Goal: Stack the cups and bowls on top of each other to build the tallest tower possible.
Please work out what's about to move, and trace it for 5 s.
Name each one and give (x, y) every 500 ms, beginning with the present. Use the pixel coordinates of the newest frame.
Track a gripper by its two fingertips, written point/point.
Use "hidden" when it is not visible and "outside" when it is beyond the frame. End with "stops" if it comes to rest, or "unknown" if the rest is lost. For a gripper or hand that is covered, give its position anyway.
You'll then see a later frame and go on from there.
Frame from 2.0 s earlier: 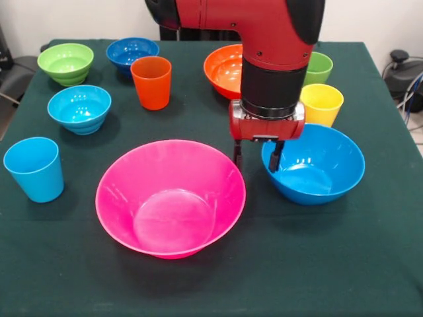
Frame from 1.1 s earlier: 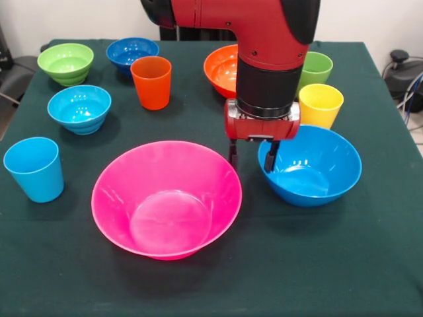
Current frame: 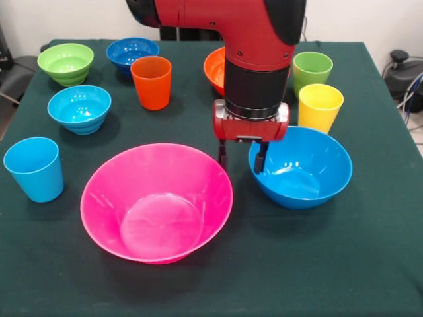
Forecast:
large pink bowl: (157, 203) (131, 215) stops
large blue bowl: (300, 167) (286, 170) stops
gripper: (254, 174)/(228, 172) (232, 174)/(204, 172) (205, 169)/(175, 165) (214, 160)/(183, 157) (233, 156)/(201, 153) (254, 134)/(223, 133) (281, 123)/(249, 123) (292, 127)/(260, 128) (293, 179)/(261, 179) (289, 172)/(258, 171) (301, 129)/(270, 130)

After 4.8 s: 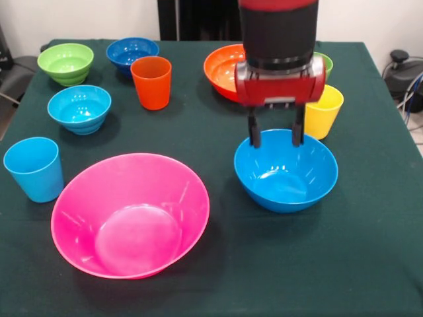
gripper: (296, 143)/(265, 144) (308, 117)/(277, 119) (304, 100)/(274, 102) (296, 91)/(266, 94) (309, 90)/(279, 95) (333, 87)/(302, 93) (340, 92)/(308, 98) (313, 88)/(283, 92) (284, 77)/(256, 80) (269, 74)/(241, 78) (253, 75)/(226, 78)

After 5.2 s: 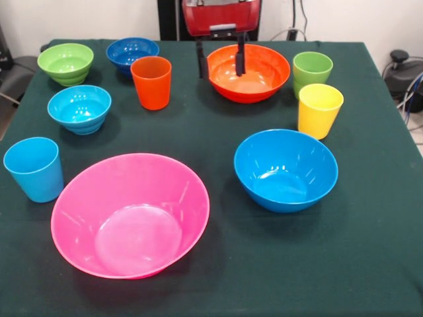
gripper: (239, 75)/(212, 77) (240, 71)/(214, 74) (258, 67)/(234, 70) (250, 59)/(226, 62) (252, 53)/(229, 56) (259, 60)/(236, 64) (250, 58)/(227, 61) (219, 53)/(196, 54) (194, 59)/(171, 58) (187, 72)/(165, 71) (187, 76)/(165, 75)

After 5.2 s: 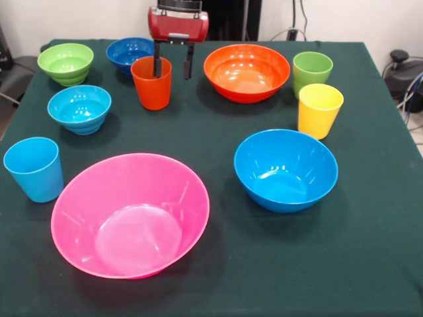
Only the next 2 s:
gripper: (185, 79)/(163, 78) (181, 85)/(159, 83) (176, 85)/(154, 83) (176, 85)/(154, 83) (182, 84)/(160, 83)

